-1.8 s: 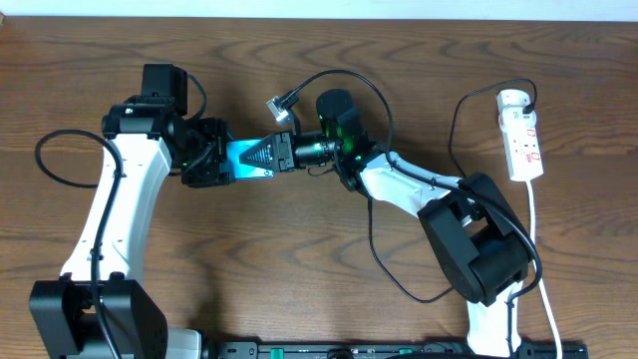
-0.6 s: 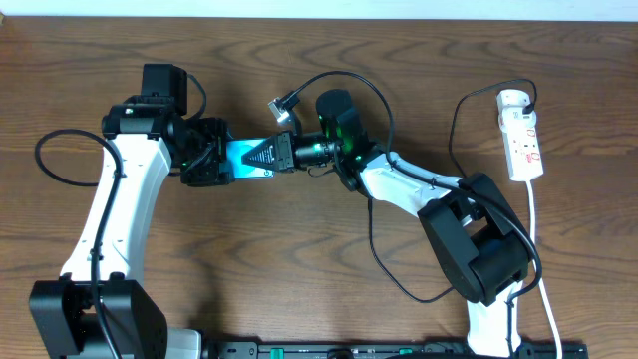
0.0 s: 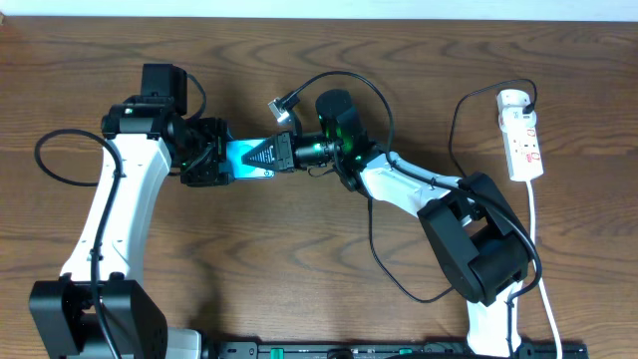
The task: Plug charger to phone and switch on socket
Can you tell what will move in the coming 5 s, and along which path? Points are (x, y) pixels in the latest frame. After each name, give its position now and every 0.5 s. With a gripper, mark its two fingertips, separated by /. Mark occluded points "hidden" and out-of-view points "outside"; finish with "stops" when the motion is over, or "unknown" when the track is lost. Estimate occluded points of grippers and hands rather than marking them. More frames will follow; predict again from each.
blue-screen smartphone: (240, 160) (240, 160) (240, 160) (240, 160) (245, 157) (260, 143) (281, 114) (278, 88) (270, 77) (262, 78) (252, 72)
robot's left gripper: (232, 175)/(232, 143) (232, 175)/(232, 144) (231, 176)/(232, 144) (230, 185)/(231, 136) (228, 183)/(232, 134) (230, 163)/(242, 114) (233, 136)/(250, 91) (240, 108)/(259, 69) (242, 88)/(261, 52) (246, 72)/(257, 50) (246, 61)/(250, 55)
robot's right gripper: (244, 159)/(244, 159) (244, 160)/(244, 160) (244, 160)/(244, 160) (244, 160)/(244, 160) (245, 159)/(245, 159) (265, 144)/(265, 144) (294, 116)/(294, 116) (291, 86)/(291, 86) (277, 80)/(277, 80) (264, 85)/(264, 85) (264, 79)/(264, 80)

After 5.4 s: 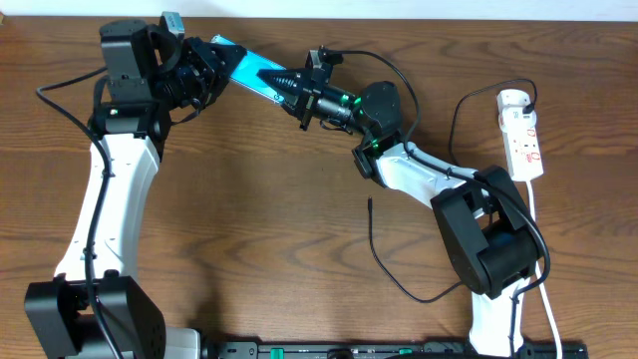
blue-screen smartphone: (249, 69) (249, 69) (248, 69) (249, 71) (251, 73) (221, 73) (179, 92) (171, 124) (181, 140) (186, 143) (187, 140)
robot's left gripper: (243, 54)/(244, 51) (243, 53)/(243, 51) (243, 53)/(243, 51) (243, 53)/(243, 51) (248, 53)/(248, 52) (224, 50)/(224, 49) (155, 92)/(155, 90) (155, 112)/(155, 110) (163, 134)/(163, 132) (176, 134)/(177, 132) (176, 134)/(176, 132)
robot's right gripper: (259, 78)/(259, 78) (259, 78)/(259, 78) (259, 78)/(259, 78) (259, 78)/(258, 78) (252, 72)/(247, 106) (255, 68)/(251, 107) (277, 86)/(289, 114) (301, 129)/(334, 142) (341, 139)/(387, 139) (335, 175)/(379, 171) (343, 188)/(386, 190)

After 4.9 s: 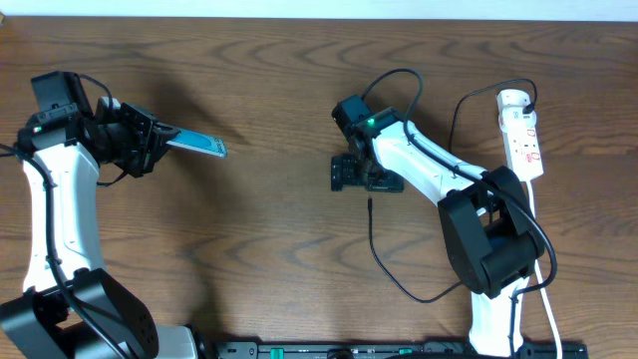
black charger cable: (452, 201) (452, 201) (452, 201) (452, 201) (452, 201) (450, 201) (450, 200) (447, 196) (437, 181) (420, 166) (412, 164)
robot's left gripper: (176, 134)/(176, 132) (176, 134)/(176, 132) (176, 134)/(176, 132) (176, 134)/(176, 132) (176, 134)/(176, 132) (176, 134)/(176, 132) (176, 134)/(176, 132) (176, 134)/(176, 132) (176, 134)/(176, 132) (176, 134)/(176, 132) (191, 105)/(191, 104)
robot's right gripper: (342, 187)/(385, 188) (347, 202)/(390, 203) (342, 207)/(385, 208) (345, 212)/(383, 214) (354, 214)/(374, 215) (364, 214)/(367, 215) (365, 214)/(365, 214) (365, 214)/(365, 214) (349, 153)/(349, 153) (291, 161)/(291, 161) (286, 163)/(286, 163)

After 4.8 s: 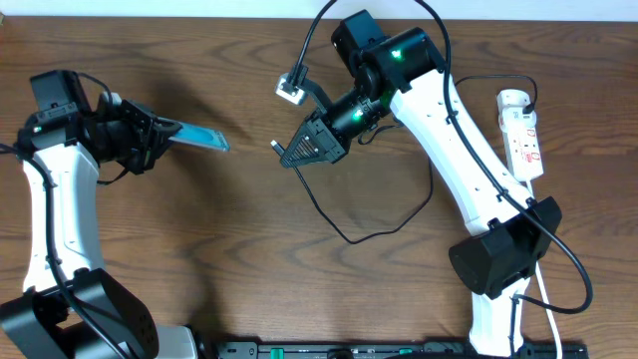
blue-screen smartphone: (189, 134) (203, 140) (217, 146) (230, 151) (238, 148) stops
black charger cable: (411, 165) (414, 164) (416, 164) (419, 164) (421, 167) (422, 168) (428, 167) (439, 166) (450, 174) (454, 180) (455, 183)
robot's left gripper: (179, 128)/(179, 127) (203, 94)/(203, 93) (210, 104)/(210, 104) (220, 146)/(221, 146) (233, 145)/(233, 144) stops
robot's right gripper: (284, 162)/(284, 162) (289, 165)/(289, 165) (311, 154)/(311, 154) (316, 148)/(316, 148) (317, 155)/(317, 155) (318, 156)/(318, 156) (318, 154)/(318, 154) (341, 141)/(341, 141) (376, 155)/(376, 155) (380, 175)/(380, 175) (382, 187)/(382, 187)

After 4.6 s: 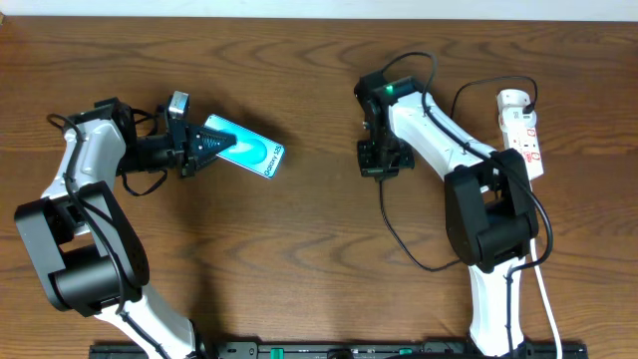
blue-screen smartphone: (242, 146) (242, 146) (242, 146) (242, 143) (243, 136) (238, 133) (229, 128) (229, 126) (228, 125) (228, 124) (224, 119)
robot's left gripper: (234, 142)/(234, 142) (234, 142)/(234, 142) (234, 142)/(234, 142) (233, 137)/(233, 136) (233, 133)/(233, 133) (230, 130)/(230, 129) (220, 126)/(219, 125) (219, 125)/(219, 124) (219, 123)/(218, 122) (218, 121)/(217, 120) (215, 115)/(215, 115)
robot's right gripper: (380, 179)/(380, 179) (382, 187)/(382, 187) (361, 186)/(404, 185) (348, 132)/(392, 131) (299, 127)/(315, 127) (272, 129)/(283, 126) (265, 107)/(288, 115) (271, 86)/(286, 103) (286, 98)/(292, 114) (272, 109)/(279, 124) (260, 112)/(266, 124)

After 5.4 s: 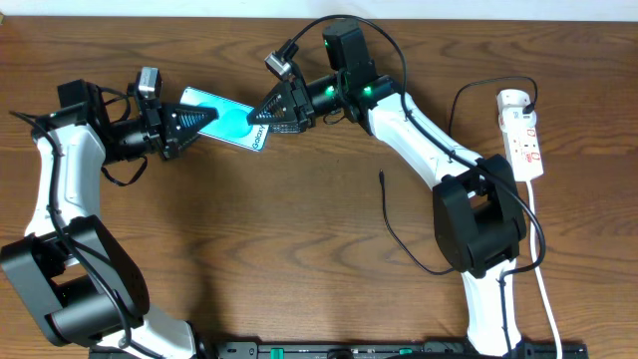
robot's right gripper: (249, 120)/(254, 127) (236, 128)/(242, 134) (235, 125)/(240, 131) (233, 119)/(239, 128) (232, 116)/(239, 127) (232, 116)/(239, 127) (232, 118)/(238, 128) (229, 119)/(236, 130) (230, 121)/(236, 131) (227, 117)/(231, 126) (225, 122)/(227, 126)

